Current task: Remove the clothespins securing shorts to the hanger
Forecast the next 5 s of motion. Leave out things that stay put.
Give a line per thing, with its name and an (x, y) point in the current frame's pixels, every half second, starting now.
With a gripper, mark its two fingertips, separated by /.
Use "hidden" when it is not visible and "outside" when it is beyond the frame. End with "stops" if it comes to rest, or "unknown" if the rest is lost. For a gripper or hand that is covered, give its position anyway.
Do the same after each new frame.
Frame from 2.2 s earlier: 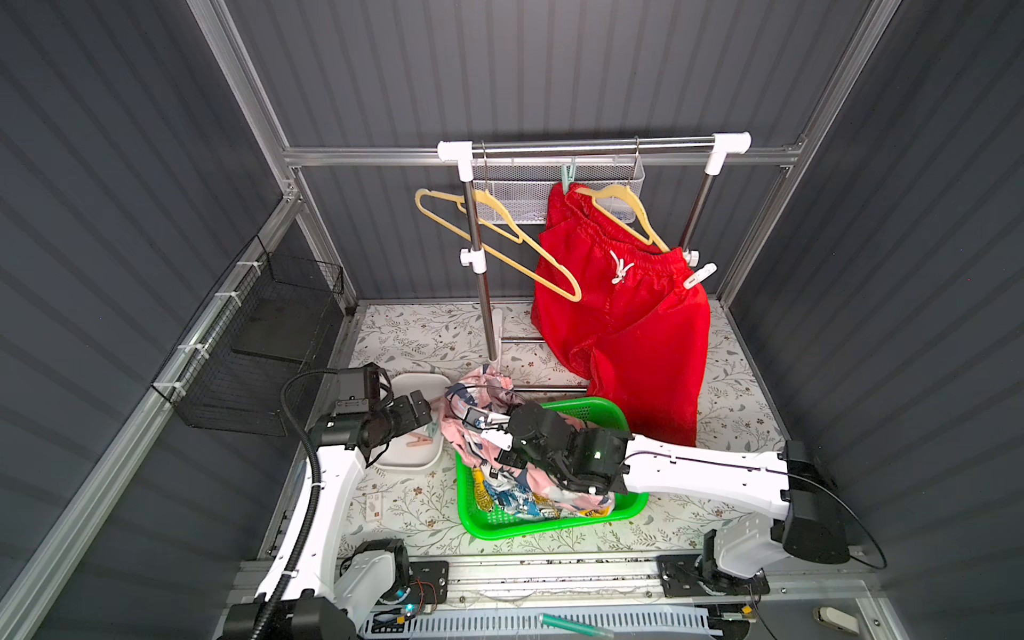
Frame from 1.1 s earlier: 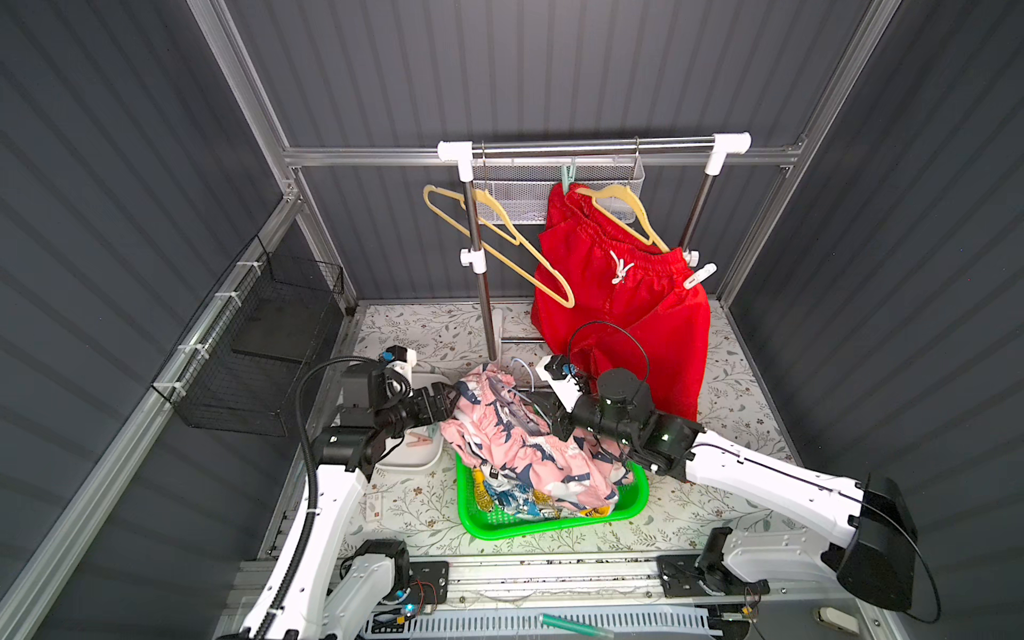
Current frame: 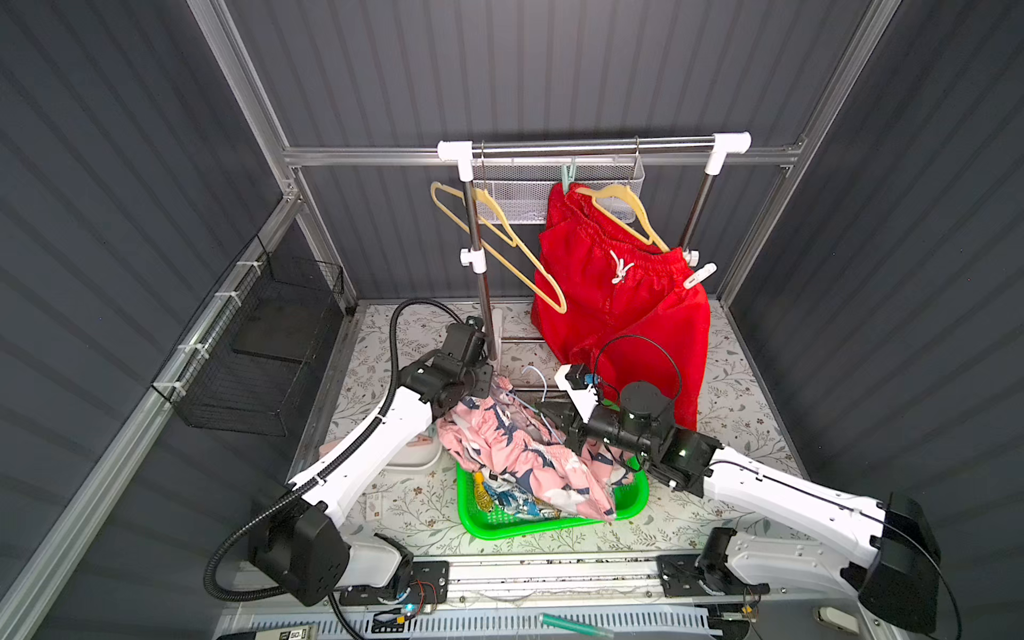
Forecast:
pink patterned shorts: (525, 451) (523, 454) (522, 456) (522, 456) (530, 456) (537, 457) (545, 460) (554, 461) (561, 459) stops
light blue wire hanger: (536, 416) (539, 422) (539, 429) (538, 430) (523, 400) (498, 357) (501, 329) (546, 328) (575, 353) (583, 388) (581, 418)
robot's left gripper: (470, 371)/(482, 373) (478, 365)/(478, 365) (470, 364)/(470, 364) (467, 368)/(467, 368) (468, 380)/(468, 380) (478, 391)/(478, 391) (512, 415)/(512, 415) (566, 463)/(566, 463) (583, 482)/(583, 482) (571, 466)/(597, 482) (528, 458)/(563, 469)
robot's right gripper: (537, 404)/(537, 403) (543, 413)/(544, 411) (555, 421)/(555, 420) (556, 418)/(557, 416) (546, 389)/(547, 388) (515, 340)/(516, 339) (513, 316)/(514, 315) (572, 302)/(573, 301) (608, 323)/(609, 322) (602, 359)/(603, 358) (587, 390)/(588, 389)

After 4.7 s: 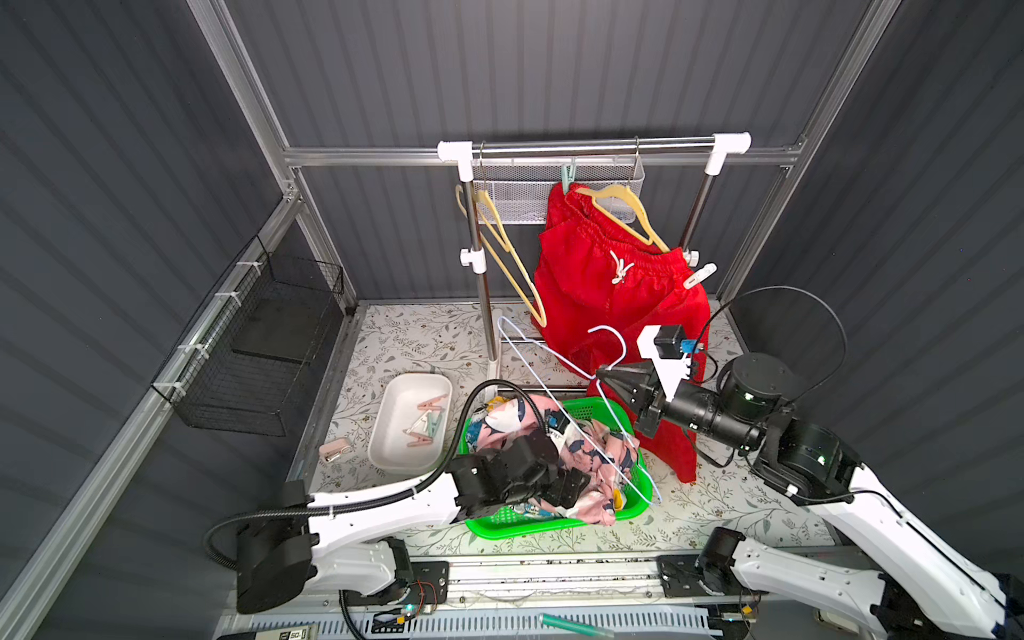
light blue wire hanger: (584, 402) (579, 429) (573, 435) (569, 443) (567, 444) (565, 442) (561, 439) (552, 430) (547, 422) (541, 410) (550, 384)
robot's left gripper: (557, 460)/(587, 477) (515, 454)/(549, 458) (517, 436)/(542, 427) (509, 419)/(532, 406) (524, 416)/(535, 398) (538, 404)/(540, 389) (532, 390)/(531, 389) (523, 382)/(523, 381) (516, 376)/(515, 375) (501, 361)/(500, 361) (502, 362)/(493, 345)
robot's right gripper: (597, 372)/(598, 370) (582, 396)/(583, 395) (568, 398)/(568, 397) (563, 418)/(563, 417) (562, 418)/(563, 417) (560, 413)/(560, 412) (554, 411)/(556, 409) (562, 431)/(573, 413) (587, 455)/(598, 439) (591, 451)/(593, 449) (598, 439)/(599, 438)

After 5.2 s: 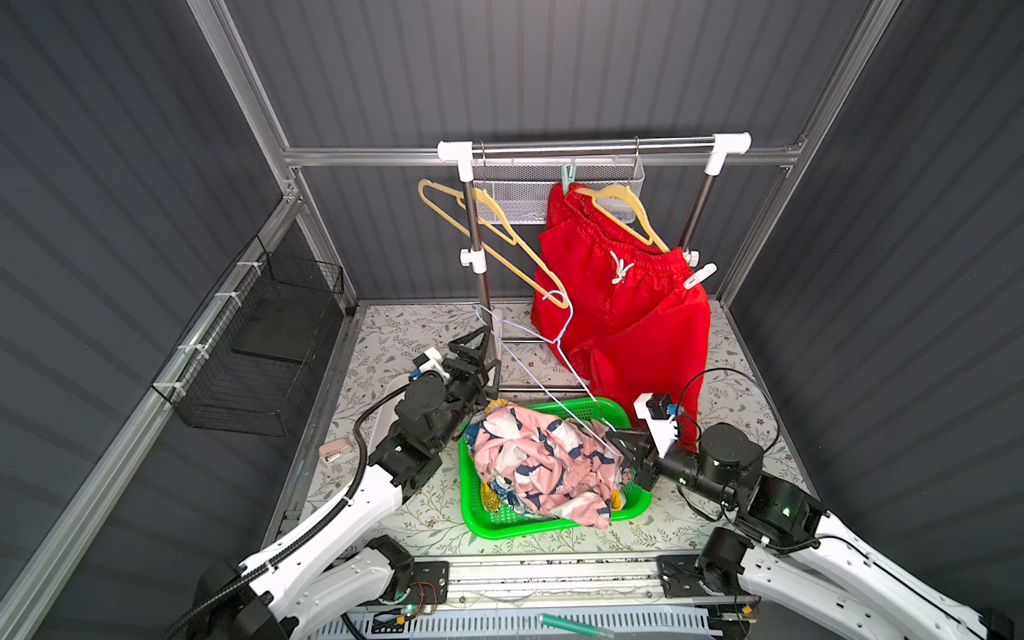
light blue wire hanger: (557, 370) (572, 372) (586, 370) (594, 351) (595, 336) (593, 313) (583, 276) (573, 246) (567, 245) (561, 244) (557, 243)
robot's left gripper: (497, 358)/(487, 327) (479, 363)/(488, 332) (475, 368)/(490, 339) (472, 371)/(491, 343) (475, 372)/(496, 346) (478, 375)/(509, 355) (459, 376)/(501, 370) (447, 382)/(492, 384) (441, 389)/(485, 397) (448, 379)/(492, 389) (459, 370)/(501, 385)
robot's right gripper: (607, 432)/(607, 432) (617, 440)/(617, 440) (631, 435)/(631, 435) (634, 416)/(634, 416) (643, 409)/(643, 409) (631, 390)/(632, 390) (625, 343)/(626, 342) (615, 303)/(615, 303) (595, 292)/(596, 292) (589, 300)/(593, 298) (610, 305)/(635, 291)

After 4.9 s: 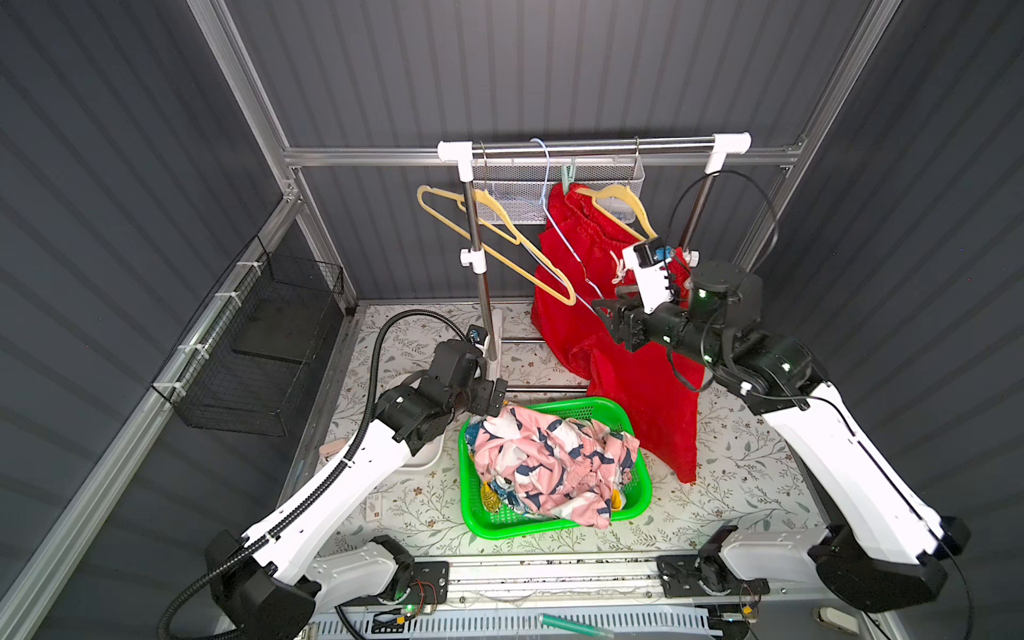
red shorts: (626, 317) (624, 318) (622, 319) (620, 319) (615, 317) (607, 313) (616, 311) (626, 309) (650, 345) (675, 382) (671, 396)
yellow plastic hanger: (626, 218) (625, 218) (624, 219) (623, 219) (619, 217) (614, 215) (626, 211) (638, 206) (658, 246) (678, 286) (666, 300)
teal clothespin: (568, 178) (569, 177) (569, 176) (569, 176) (564, 175) (557, 171) (572, 161) (587, 150) (595, 182) (603, 213) (576, 227)
white clothespin: hidden hidden hidden (691, 279) (688, 278) (683, 279) (696, 282) (709, 285) (750, 336) (792, 388) (799, 403)
robot's left gripper: (458, 370)/(500, 384) (465, 382)/(505, 399) (482, 386)/(518, 408) stops
robot's right gripper: (594, 303)/(616, 291) (682, 310)/(721, 299) (674, 316)/(705, 306) (670, 300)/(684, 293) (670, 293)/(677, 289) (664, 292)/(666, 291) (680, 287)/(682, 286) (689, 298)/(691, 298) (708, 342)/(710, 341) (758, 393)/(760, 392) (775, 442)/(777, 440)

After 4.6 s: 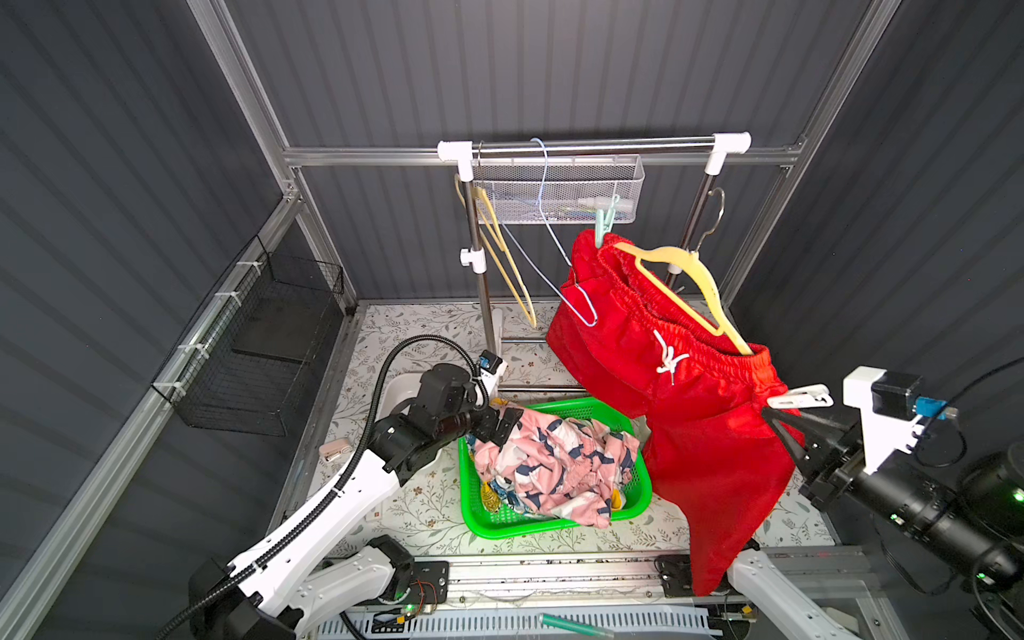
light blue wire hanger: (549, 248) (543, 246) (537, 244) (531, 243) (525, 243) (523, 241) (531, 236) (525, 243) (560, 243) (536, 246) (557, 242)
red shorts: (680, 389) (669, 398) (658, 408) (634, 394) (607, 374) (576, 359) (535, 370) (534, 399) (541, 421) (546, 430) (544, 437)
yellow plastic hanger: (682, 294) (663, 302) (644, 309) (621, 292) (597, 268) (565, 251) (509, 266) (501, 315) (512, 354) (533, 378) (531, 389)
teal clothespin: (605, 219) (568, 229) (532, 238) (505, 225) (479, 206) (443, 195) (379, 228) (385, 294) (414, 323) (442, 334) (448, 347)
white clothespin: (800, 398) (799, 404) (799, 410) (778, 386) (753, 354) (721, 325) (667, 321) (635, 351) (632, 392) (642, 422) (634, 429)
robot's left gripper: (485, 388)/(520, 411) (491, 383)/(526, 408) (529, 369)/(537, 376) (523, 370)/(523, 370) (515, 388)/(515, 388) (499, 403)/(499, 403) (499, 423)/(499, 423) (512, 444)/(512, 444) (517, 453)/(517, 453) (514, 454)/(518, 456) (478, 448)/(501, 452)
robot's right gripper: (761, 404)/(763, 403) (773, 444)/(774, 442) (749, 420)/(750, 418) (735, 399)/(735, 397) (701, 362)/(702, 360) (688, 340)/(688, 338) (629, 332)/(630, 330) (612, 365)/(612, 363) (613, 402)/(614, 400) (623, 427)/(623, 425) (617, 432)/(617, 431)

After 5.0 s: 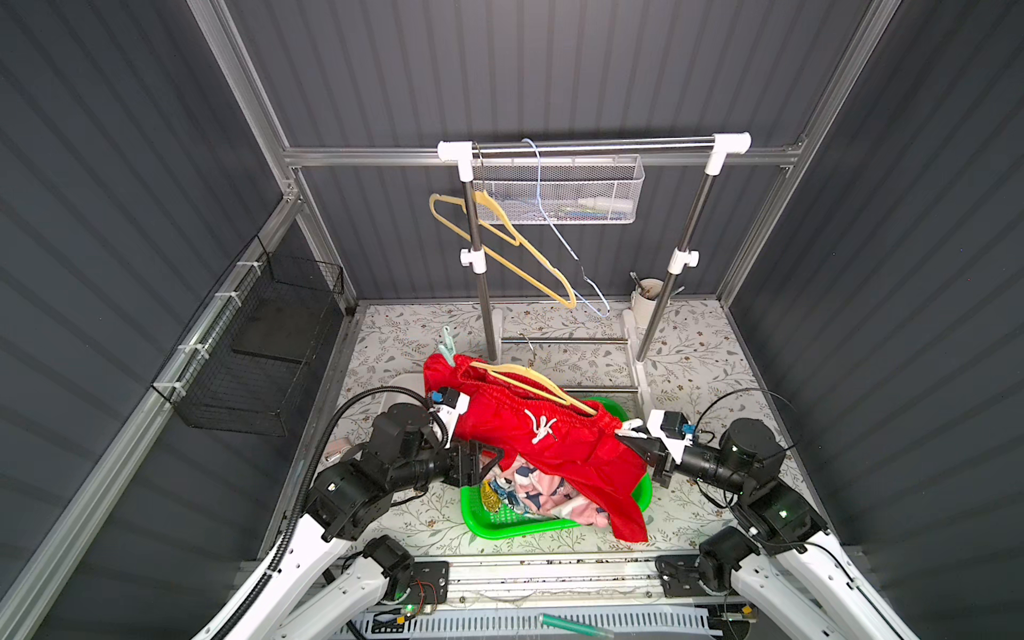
yellow plastic hanger: (531, 389) (527, 400) (522, 412) (520, 415) stops
white clothespin: (634, 429) (629, 439) (625, 449) (622, 453) (619, 455) (616, 456) (614, 456) stops
robot's left gripper: (478, 448)/(501, 452) (433, 414)/(468, 404) (417, 381)/(450, 358) (418, 392)/(445, 363) (423, 393)/(447, 361) (417, 398)/(435, 369) (427, 392)/(436, 375) (425, 384)/(430, 375) (415, 378)/(421, 369) (399, 367)/(405, 358) (389, 369)/(395, 360)
robot's right gripper: (617, 432)/(617, 431) (614, 434)/(615, 432) (610, 447)/(611, 445) (608, 448)/(609, 446) (605, 449)/(606, 447) stops

